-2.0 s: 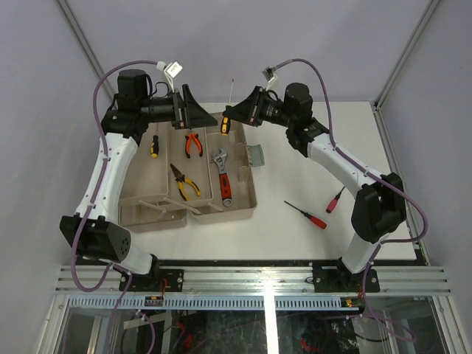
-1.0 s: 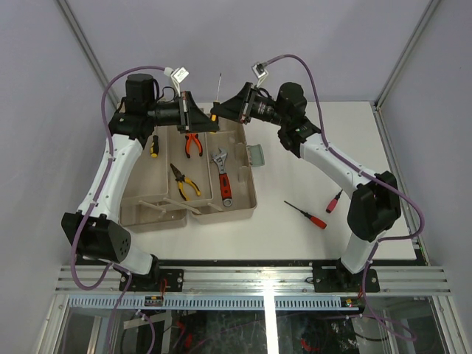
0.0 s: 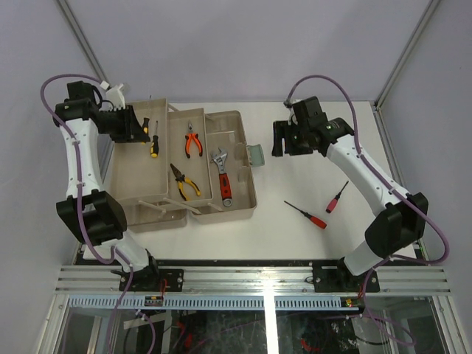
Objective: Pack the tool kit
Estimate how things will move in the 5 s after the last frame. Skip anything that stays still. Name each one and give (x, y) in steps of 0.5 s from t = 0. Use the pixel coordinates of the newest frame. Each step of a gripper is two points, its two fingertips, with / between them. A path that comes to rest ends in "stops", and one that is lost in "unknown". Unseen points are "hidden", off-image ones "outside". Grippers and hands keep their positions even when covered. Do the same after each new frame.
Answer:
yellow and black screwdriver: (147, 125) (137, 138) (138, 142) (143, 146) (146, 147) (146, 148) (146, 148) hidden hidden hidden (146, 148)
red screwdriver: (310, 217) (310, 217) (310, 217) (310, 217) (298, 184) (284, 142) (246, 125) (237, 118) (230, 112) (179, 105) (144, 107)
robot's left gripper: (144, 140)/(148, 139) (134, 152)/(138, 152) (136, 156)/(140, 155) (132, 158)/(145, 155) (128, 152)/(143, 148) (134, 127)/(151, 123) (205, 118)/(216, 119) (228, 126)/(238, 130) (238, 131)/(239, 131) (218, 123)/(221, 124) (133, 134)/(137, 134)
robot's right gripper: (273, 154)/(292, 152) (290, 194)/(308, 187) (297, 211)/(312, 202) (303, 217)/(311, 212) (306, 211)/(306, 211) (281, 137)/(281, 137) (244, 123)/(244, 123) (236, 112)/(236, 112) (235, 109)/(235, 109) (259, 110)/(272, 113) (318, 155)/(341, 161)

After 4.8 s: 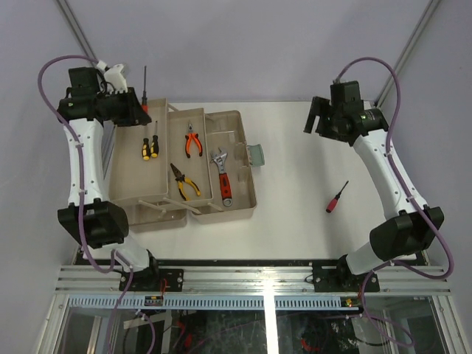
red screwdriver: (145, 101) (142, 120) (138, 139) (139, 151) (139, 152) (139, 152) (139, 152) hidden hidden hidden (139, 152)
pink screwdriver: (336, 200) (336, 200) (336, 200) (336, 200) (334, 198) (317, 173) (280, 115) (270, 108) (261, 103) (261, 103) (197, 91)
robot's left gripper: (145, 120)/(149, 119) (128, 152)/(132, 151) (133, 161)/(137, 159) (133, 163)/(142, 159) (125, 158)/(143, 152) (138, 129)/(155, 126) (222, 129)/(233, 131) (242, 129)/(252, 131) (254, 125)/(260, 126) (257, 125)/(259, 125) (217, 115)/(218, 115)
robot's right gripper: (308, 130)/(331, 135) (324, 175)/(347, 181) (327, 189)/(350, 196) (327, 195)/(349, 202) (333, 204)/(335, 205) (315, 171)/(317, 172) (276, 119)/(278, 119) (257, 115)/(257, 116) (255, 112)/(256, 112) (255, 112)/(256, 113) (259, 124)/(269, 127)

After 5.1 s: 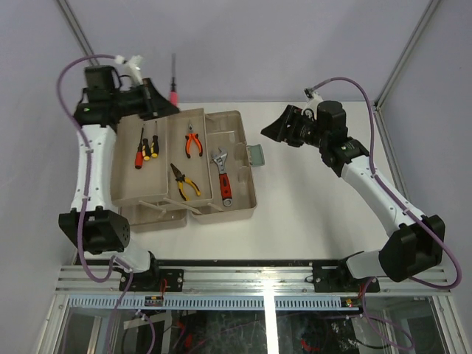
yellow and black screwdriver: (146, 148) (146, 148) (146, 148) (146, 148) (146, 148) (146, 148) (146, 148) (146, 148) (146, 148) (147, 146) (164, 132)
red screwdriver: (139, 152) (139, 152) (139, 152) (139, 152) (139, 152) (139, 152) (139, 152) (139, 152) (139, 152) (140, 151) (156, 138)
pink screwdriver: (173, 86) (132, 121) (129, 144) (131, 153) (133, 157) (133, 157) (133, 157) (133, 157) (133, 157) (133, 156) (149, 140)
beige toolbox with translucent lid: (184, 164) (184, 164) (184, 164) (184, 164) (184, 164) (184, 164) (184, 164) (184, 164) (184, 164) (184, 163) (179, 154)
yellow and black screwdriver: (155, 144) (155, 144) (155, 144) (155, 144) (155, 144) (155, 144) (155, 144) (155, 144) (155, 144) (156, 142) (174, 130)
orange pliers: (193, 142) (193, 142) (193, 142) (193, 142) (193, 142) (193, 142) (193, 142) (193, 142) (193, 142) (193, 141) (202, 136)
robot's left gripper: (176, 110)/(178, 109) (133, 143)/(136, 142) (127, 164)/(130, 163) (125, 169)/(136, 166) (112, 140)/(126, 136) (83, 157)/(95, 150) (103, 186)/(112, 180) (112, 188)/(122, 183) (125, 185)/(132, 182) (125, 180)/(126, 180) (116, 152)/(117, 152)
robot's right gripper: (263, 131)/(275, 134) (265, 138)/(278, 141) (266, 144)/(278, 147) (267, 144)/(279, 148) (266, 144)/(279, 148) (267, 148)/(281, 152) (266, 142)/(279, 145) (265, 141)/(278, 144) (265, 141)/(279, 145) (263, 144)/(277, 148) (264, 154)/(277, 158)

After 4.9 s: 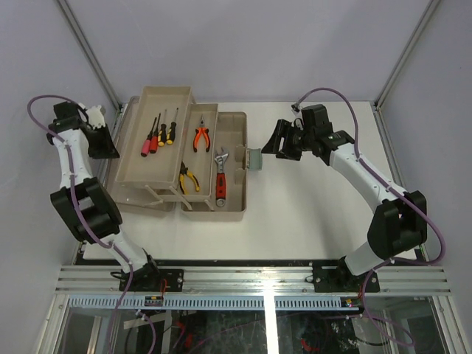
yellow and black screwdriver: (163, 132) (171, 130) (192, 129) (214, 133) (215, 134) (220, 135) (230, 139) hidden hidden (247, 153) (247, 153)
red screwdriver: (155, 138) (163, 135) (183, 134) (205, 137) (206, 138) (211, 139) (222, 143) hidden hidden (239, 158) (239, 158)
pink screwdriver: (148, 141) (156, 138) (175, 135) (196, 138) (197, 139) (195, 138) (205, 141) hidden hidden (225, 159) (225, 159)
beige toolbox with translucent lid: (179, 155) (178, 151) (190, 150) (205, 151) (206, 151) (210, 152) (219, 155) (221, 156) (230, 159) (236, 164) (236, 164)
yellow and black screwdriver: (173, 130) (181, 128) (201, 128) (225, 133) (228, 134) (232, 136) (239, 140) (244, 144) hidden (257, 153) (257, 153)
orange pliers: (201, 136) (204, 135) (221, 137) (239, 142) (239, 143) (243, 144) (250, 148) (254, 151) hidden hidden hidden
yellow pliers: (187, 178) (186, 176) (199, 177) (214, 181) (213, 182) (215, 183) (219, 185) (221, 187) hidden hidden hidden
red-handled adjustable wrench: (221, 176) (217, 176) (228, 179) (242, 184) (242, 185) (244, 186) (246, 188) (247, 188) hidden hidden hidden
robot's left gripper: (116, 155)/(117, 155) (114, 132)/(115, 132) (133, 123)/(134, 123) (156, 121)/(157, 121) (158, 119)/(159, 119) (162, 117)/(164, 118) (180, 117)/(182, 118) (203, 120)/(205, 122) (242, 112)/(249, 121) (206, 77)/(223, 87) (213, 122)/(231, 130)
robot's right gripper: (263, 151)/(276, 155) (264, 162)/(278, 167) (262, 164)/(275, 169) (259, 172)/(272, 176) (266, 168)/(275, 172) (288, 157)/(288, 157) (280, 163)/(280, 163) (280, 164)/(280, 164) (274, 159)/(274, 159) (280, 159)/(282, 161) (309, 150)/(321, 156)

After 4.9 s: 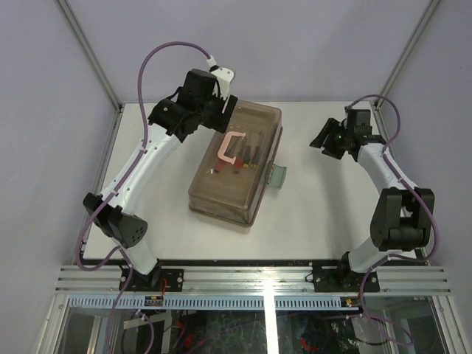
robot's left gripper: (206, 113)/(225, 121) (232, 148)/(247, 153) (233, 150)/(248, 154) stops
robot's right gripper: (311, 145)/(322, 152) (300, 185)/(309, 191) (288, 178)/(295, 186) (289, 174)/(295, 182) (282, 175)/(288, 184) (270, 171)/(273, 179) (271, 173)/(272, 181) (274, 175)/(276, 183) (272, 165)/(276, 171) (278, 166)/(279, 167) (277, 173)/(277, 173)

